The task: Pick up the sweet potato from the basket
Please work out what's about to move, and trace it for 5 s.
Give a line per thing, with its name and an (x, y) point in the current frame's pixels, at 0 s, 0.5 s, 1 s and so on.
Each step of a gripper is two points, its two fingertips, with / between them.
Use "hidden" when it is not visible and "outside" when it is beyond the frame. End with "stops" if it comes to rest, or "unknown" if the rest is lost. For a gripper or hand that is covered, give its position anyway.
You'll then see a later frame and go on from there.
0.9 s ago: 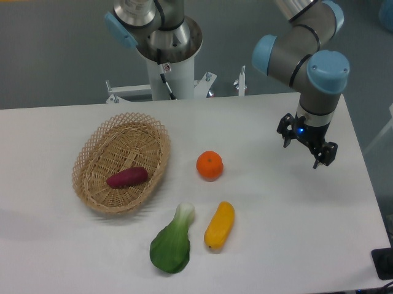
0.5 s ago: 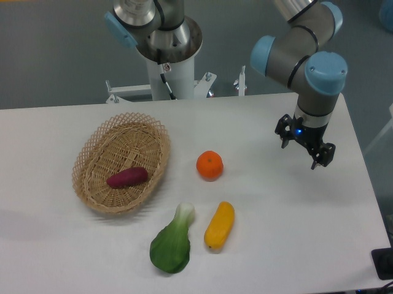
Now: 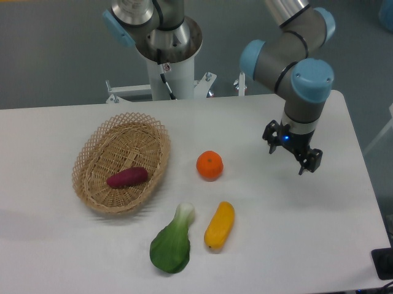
purple sweet potato: (127, 177) (127, 177) (127, 177) (127, 177) (127, 177) (126, 178) (130, 176) (170, 170) (238, 156) (277, 146) (293, 143)
gripper: (301, 171)/(274, 152) (267, 177)/(242, 156) (193, 188)/(169, 167) (136, 183)/(119, 160) (132, 187)/(116, 163) (128, 185)/(122, 176) (126, 180)/(123, 177) (159, 173)/(156, 170) (249, 156)/(245, 154) (293, 141)/(289, 139) (306, 141)/(302, 139)

